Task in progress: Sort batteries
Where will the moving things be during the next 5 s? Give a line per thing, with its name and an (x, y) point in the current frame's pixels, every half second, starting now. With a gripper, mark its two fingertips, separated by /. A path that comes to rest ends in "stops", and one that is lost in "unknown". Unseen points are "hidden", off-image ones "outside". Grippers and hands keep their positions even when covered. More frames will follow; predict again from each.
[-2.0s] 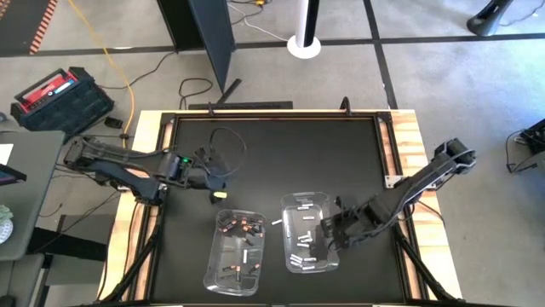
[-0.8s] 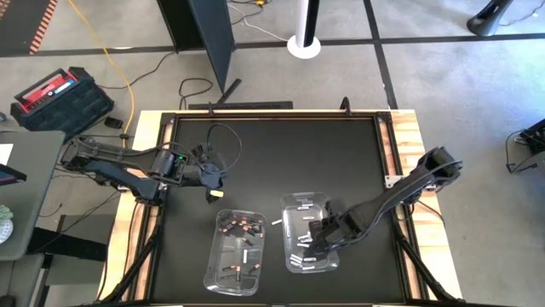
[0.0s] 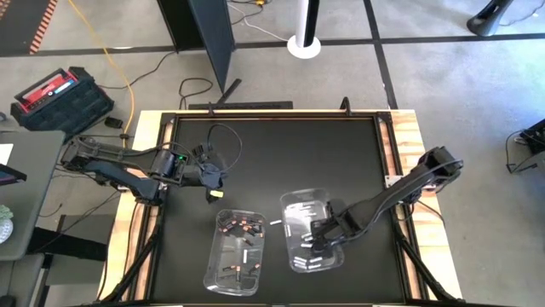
clear bin of white batteries: (311, 231) (315, 187) (309, 147) (301, 156) stops
left gripper: (219, 183)/(215, 187) (221, 181)/(216, 184) (221, 172)/(217, 176) stops
right gripper: (329, 235)/(333, 235) (333, 188)/(337, 188) (325, 148)/(330, 148) (318, 157)/(322, 157) (318, 157)/(326, 157) (316, 153)/(331, 153) (336, 168)/(347, 171) (337, 197)/(343, 210) (324, 204)/(328, 217) (309, 212)/(311, 223) (284, 214)/(287, 228)

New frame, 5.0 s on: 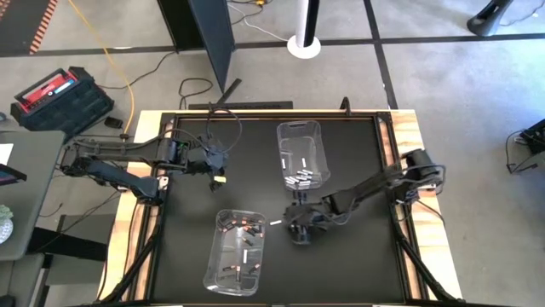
white battery: (276, 223) (276, 223) (276, 222) (282, 220) (290, 217) hidden hidden hidden hidden hidden hidden
right gripper: (284, 214)/(287, 228) (275, 217)/(278, 229) (276, 218)/(277, 226) (282, 217)/(283, 223) (295, 203)/(296, 208) (300, 175)/(302, 180) (296, 152)/(299, 156) (296, 158)/(300, 161) (295, 161)/(298, 164) (293, 160)/(301, 165) (297, 156)/(306, 163)

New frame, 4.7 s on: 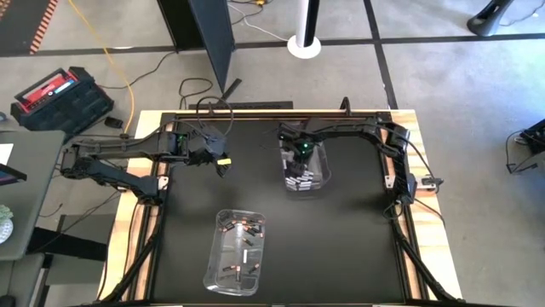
left gripper: (222, 166)/(218, 170) (222, 167)/(218, 171) (222, 168)/(218, 171) (224, 167)/(219, 171) (227, 179)/(223, 185) (229, 214)/(217, 218) (229, 246)/(209, 249) (224, 251)/(209, 252) (221, 252)/(211, 252) (217, 251)/(213, 251) (216, 245)/(212, 245)
right gripper: (293, 159)/(302, 165) (300, 154)/(309, 161) (307, 149)/(315, 157) (334, 183)/(340, 193) (343, 198)/(348, 209) (344, 200)/(348, 211) stops

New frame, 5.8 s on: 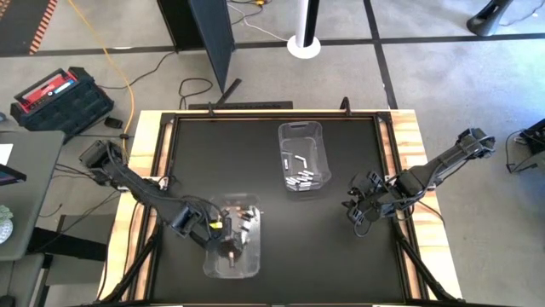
clear bin of black and copper batteries: (233, 236) (236, 204) (239, 173) (239, 164) stops
left gripper: (215, 236)/(211, 236) (219, 204)/(215, 204) (223, 173)/(219, 173) (225, 164)/(221, 164) (226, 160)/(222, 160) (230, 157)/(218, 156) (226, 146)/(210, 146) (216, 128)/(200, 131) (215, 150)/(203, 158) (232, 200)/(217, 209) (254, 212)/(241, 220)
right gripper: (342, 203)/(347, 214) (341, 203)/(346, 214) (339, 203)/(345, 213) (339, 203)/(345, 213) (339, 203)/(345, 213) (339, 203)/(345, 213) (339, 201)/(344, 211) (336, 190)/(341, 201) (336, 188)/(340, 200) (337, 193)/(341, 204) (338, 198)/(342, 208)

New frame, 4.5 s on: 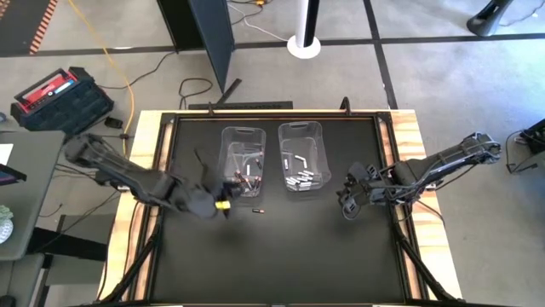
black and copper battery: (258, 211) (258, 211) hidden hidden hidden (256, 211) (257, 211) (258, 212) (259, 213) (262, 217) (267, 219)
left gripper: (232, 200)/(217, 209) (254, 212)/(241, 220) (262, 211)/(250, 218) (258, 206)/(248, 220) (257, 205)/(248, 219) (256, 204)/(248, 217) (257, 205)/(250, 216) (257, 208)/(253, 216) (259, 211)/(256, 216) (262, 214)/(259, 219) (267, 216)/(265, 221)
right gripper: (337, 193)/(341, 204) (338, 198)/(342, 208) (338, 199)/(342, 209) (337, 198)/(341, 208) (336, 197)/(340, 207) (335, 196)/(340, 207) (335, 196)/(340, 207) (335, 197)/(340, 208) (336, 202)/(341, 212) (339, 211)/(346, 219) (342, 217)/(350, 224)

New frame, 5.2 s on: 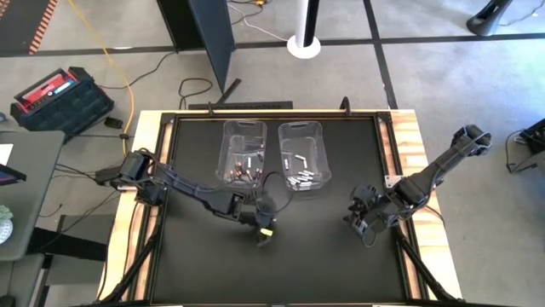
black and copper battery: (270, 219) hidden hidden hidden hidden hidden (246, 157) stops
left gripper: (270, 217)/(268, 222) (263, 196)/(260, 201) (255, 176)/(252, 180) (250, 160)/(246, 163) (252, 161)/(247, 164) (254, 160)/(246, 166) (253, 156)/(243, 163) (247, 159)/(236, 167) (239, 168)/(229, 177) (231, 176)/(222, 187) (226, 183)/(222, 192)
right gripper: (343, 218)/(352, 226) (340, 208)/(347, 217) (336, 198)/(342, 209) (334, 190)/(338, 202) (333, 188)/(337, 200) (333, 188)/(337, 200) (334, 193)/(338, 203) (337, 193)/(340, 204) (340, 189)/(342, 201) (343, 185)/(344, 199) (343, 185)/(344, 199)

